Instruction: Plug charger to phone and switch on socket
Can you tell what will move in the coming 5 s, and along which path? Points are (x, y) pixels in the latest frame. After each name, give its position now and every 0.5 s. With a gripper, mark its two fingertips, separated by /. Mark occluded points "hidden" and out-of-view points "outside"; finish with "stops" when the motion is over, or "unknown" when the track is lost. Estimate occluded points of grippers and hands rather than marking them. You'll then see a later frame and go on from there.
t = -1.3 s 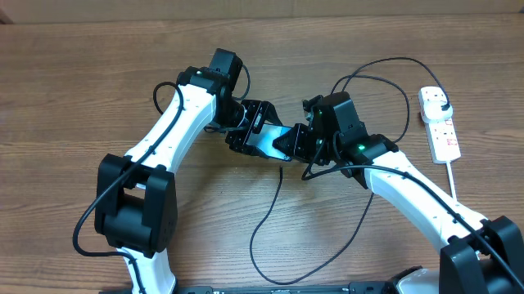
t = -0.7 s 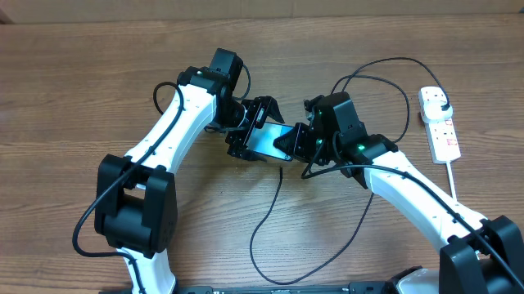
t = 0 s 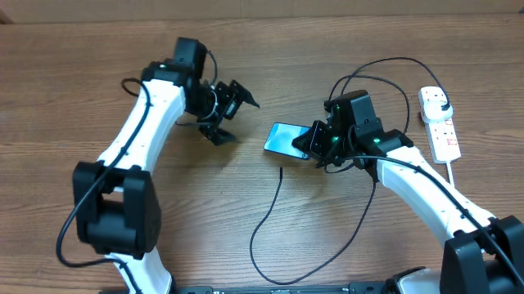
blue-screen smartphone: (290, 140) (297, 134) (303, 127) (305, 125) (290, 133) (284, 127) stops
robot's left gripper: (239, 138)/(258, 107) (243, 104)/(263, 73) (252, 129)/(264, 95) (265, 137)/(276, 100) (268, 137)/(277, 102) (272, 141)/(278, 101) (276, 142)/(280, 103) (281, 140)/(283, 110) (280, 136)/(283, 114) (281, 132)/(282, 119) (282, 126)/(282, 122)
robot's right gripper: (296, 144)/(296, 144) (313, 134)/(313, 134) (318, 125)/(318, 125) (313, 128)/(313, 128) (298, 135)/(298, 135) (294, 129)/(294, 129) stops

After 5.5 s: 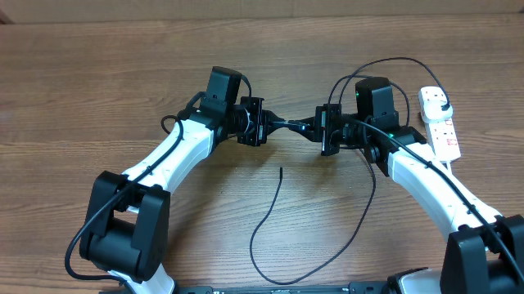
blue-screen smartphone: (282, 123) (283, 128) (271, 125) (252, 121) (227, 122) (211, 120) (208, 119) stops
robot's left gripper: (281, 124)/(282, 123) (282, 127)/(282, 126) (270, 121)/(270, 121) (246, 110)/(246, 110) (234, 105)/(234, 105) (219, 101)/(219, 100) (212, 99)/(212, 99) stops
robot's right gripper: (290, 127)/(290, 127) (285, 114)/(286, 134) (282, 108)/(287, 138) (282, 108)/(290, 136) (282, 112)/(294, 132) (281, 120)/(298, 139) (281, 129)/(311, 141) (282, 155)/(314, 163) (272, 167)/(306, 172) (271, 176)/(302, 179) (279, 177)/(295, 179)

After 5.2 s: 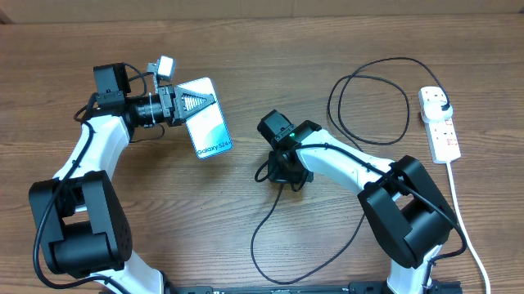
blue-screen smartphone: (204, 118) (204, 118) (204, 118) (197, 88) (191, 69) (191, 58) (201, 54) (204, 54) (207, 55) (209, 56) (213, 59)
black charger cable plug: (283, 176) (284, 176) (291, 150) (257, 136) (241, 123) (234, 108) (233, 103) (234, 101) (235, 102) (236, 103) (237, 106)
robot's left gripper: (212, 99)/(212, 99) (212, 99)/(212, 99) (212, 98)/(212, 98) (204, 63)/(204, 63) (197, 44)/(197, 44) (190, 31)/(190, 31) (207, 29)/(207, 28) (207, 29)/(207, 28) (210, 29)/(210, 29) (213, 30)/(212, 30) (220, 35)/(220, 35)
robot's right gripper: (285, 178)/(287, 178) (286, 181)/(287, 181) (287, 148)/(287, 148) (255, 143)/(255, 143) (240, 131)/(240, 131) (233, 114)/(233, 114) (233, 113)/(233, 113) (235, 111)/(235, 111) (235, 112)/(235, 112) stops

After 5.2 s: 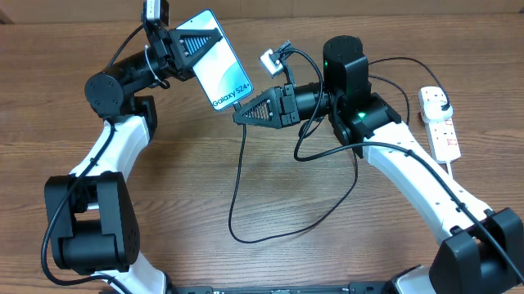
blue-screen smartphone: (215, 60) (217, 72) (200, 75) (224, 102) (248, 129) (260, 147) (264, 157) (264, 159) (267, 163) stops
black charger cable plug: (238, 108) (237, 123) (219, 125) (238, 148) (256, 170) (264, 186) (267, 194) (267, 196) (269, 199) (273, 200) (276, 199)
robot's left gripper: (222, 36)/(221, 36) (223, 48)/(223, 48) (207, 52)/(207, 52) (236, 72)/(236, 72) (258, 112)/(258, 112) (270, 129)/(270, 129) (272, 145)/(272, 145) (270, 150)/(271, 150) (273, 154)/(274, 153) stops
robot's right gripper: (236, 117)/(236, 117) (233, 109)/(237, 110) (278, 91)/(291, 105) (320, 111)/(346, 127) (330, 110)/(358, 126) stops

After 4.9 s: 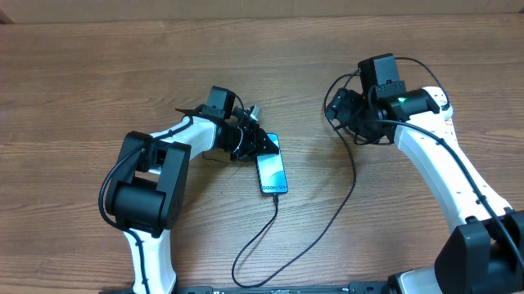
robot's left gripper: (272, 154)/(278, 151) (260, 156)/(276, 147) (251, 155)/(273, 144) (244, 155)/(269, 143) (227, 159)/(255, 151) (194, 139)/(229, 134) (197, 149)/(238, 152) (209, 149)/(247, 157) stops
robot's right gripper: (330, 110)/(358, 126) (330, 110)/(358, 126) (331, 110)/(359, 126) (331, 110)/(359, 126) (331, 110)/(359, 126) (328, 109)/(362, 127) (328, 108)/(362, 127) (329, 115)/(364, 133) (393, 94)/(429, 115) (467, 88)/(500, 113) (452, 94)/(480, 117)

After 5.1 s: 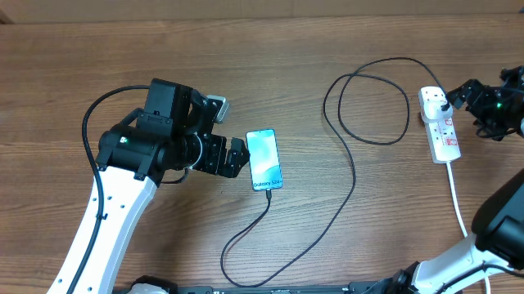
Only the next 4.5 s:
robot's right gripper: (448, 98)/(475, 120) (428, 104)/(453, 124) (425, 102)/(451, 120) (424, 101)/(450, 118) (423, 102)/(449, 119) (423, 103)/(448, 120) (422, 101)/(445, 118) (424, 101)/(448, 118) (426, 104)/(451, 122) (426, 105)/(451, 122)

